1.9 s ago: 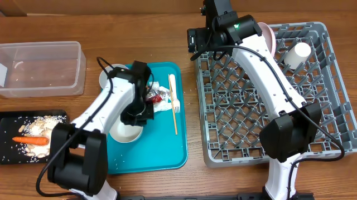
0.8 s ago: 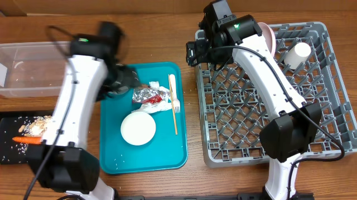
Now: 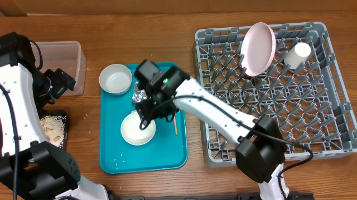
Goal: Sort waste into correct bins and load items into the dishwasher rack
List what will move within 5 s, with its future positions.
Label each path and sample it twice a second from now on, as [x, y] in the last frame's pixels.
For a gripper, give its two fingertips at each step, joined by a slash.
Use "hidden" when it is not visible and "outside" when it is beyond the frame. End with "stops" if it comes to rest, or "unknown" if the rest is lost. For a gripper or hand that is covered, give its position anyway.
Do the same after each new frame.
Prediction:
white bowl: [138, 128] [138, 128] [139, 129] [145, 128] [204, 107] [276, 80] [335, 59] [340, 59] [337, 64] [335, 69] [334, 70]
robot's right gripper: [143, 122]/[162, 115] [149, 128]/[164, 125] [154, 128]/[158, 127] [162, 127]/[163, 127] [196, 88]/[196, 88] [299, 81]/[299, 81] [340, 85]/[340, 85] [341, 78]/[342, 79] [329, 79]/[331, 83] [310, 73]/[325, 86] [296, 54]/[319, 67]

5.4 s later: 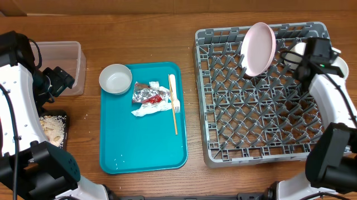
white bowl: [333, 70] [336, 77] [313, 71] [282, 71] [264, 83] [276, 84] [290, 80] [296, 83] [300, 88] [301, 91] [302, 95]
robot's right gripper: [308, 73]/[324, 82] [311, 77]/[312, 77] [307, 59]/[307, 59] [279, 63]/[279, 63] [262, 78]/[262, 78] [283, 77]/[283, 77] [296, 77]/[296, 77] [303, 83]/[304, 83] [312, 79]/[329, 100] [281, 65]/[302, 83] [200, 62]/[222, 61]

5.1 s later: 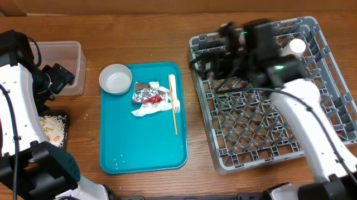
light grey bowl: [115, 79] [115, 79] [115, 79] [115, 79] [115, 85] [118, 89] [150, 106] [147, 122] [146, 129] stops
robot's left gripper: [50, 109]/[70, 84] [79, 94]/[97, 78] [100, 96]/[112, 84] [101, 102]/[109, 92] [106, 98]/[106, 98] [107, 101]/[107, 101] [134, 114]/[134, 113] [130, 132]/[133, 131] [125, 124]/[134, 121] [83, 105]/[106, 86] [74, 102]/[95, 81]
robot's right gripper: [186, 67]/[210, 65] [168, 76]/[192, 74] [170, 79]/[194, 76] [171, 80]/[195, 78] [172, 81]/[196, 79] [174, 81]/[198, 79] [181, 79]/[206, 80] [183, 77]/[208, 79] [183, 87]/[208, 89] [156, 119]/[177, 109] [141, 145]/[158, 133]

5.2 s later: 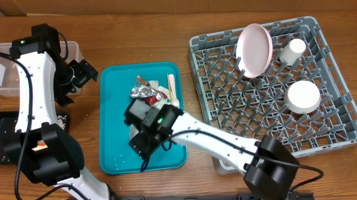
light grey bowl: [146, 129] hidden hidden hidden hidden hidden [152, 122] [205, 90] [271, 49] [295, 39] [291, 48]
robot's right gripper: [137, 152]/[153, 138] [137, 155]/[149, 140] [138, 153]/[148, 142] [140, 151]/[146, 144] [140, 150]/[146, 142] [142, 147]/[144, 145] [143, 136]/[143, 136] [158, 85]/[158, 85] [268, 29]/[268, 29] [302, 28]/[302, 28] [290, 38]/[290, 38]

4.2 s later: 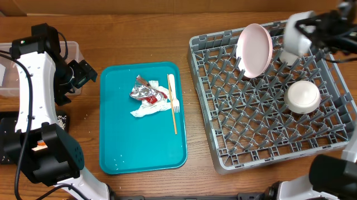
light grey bowl: [297, 33] [293, 43] [290, 49] [289, 53] [288, 56] [294, 57] [286, 72] [272, 86] [265, 89] [258, 88] [259, 84]
robot's right gripper: [298, 25]/[298, 25] [295, 33]/[295, 33] [289, 39]/[289, 39] [290, 44]/[290, 45] [287, 45]/[287, 45] [290, 49]/[290, 49] [289, 62]/[289, 62] [269, 81]/[269, 81] [265, 82]/[265, 82] [256, 80]/[256, 80] [259, 78]/[259, 78]

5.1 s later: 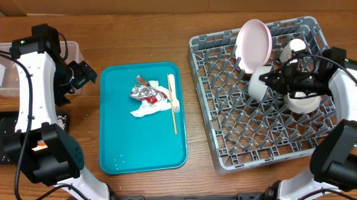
light grey bowl: [259, 83] [262, 84] [268, 94] [271, 98] stops
robot's left gripper: [71, 101]/[94, 82] [71, 101]/[94, 82] [71, 101]/[94, 82] [74, 102]/[97, 83] [101, 92]/[126, 79] [121, 83]/[146, 73] [133, 95]/[154, 77] [136, 101]/[150, 79] [137, 106]/[150, 85] [138, 99]/[145, 90] [139, 94]/[139, 94]
robot's right gripper: [260, 79]/[260, 80] [264, 80]/[266, 83] [286, 78]/[300, 92] [287, 71]/[306, 86] [236, 51]/[263, 60] [244, 50]/[273, 59] stops

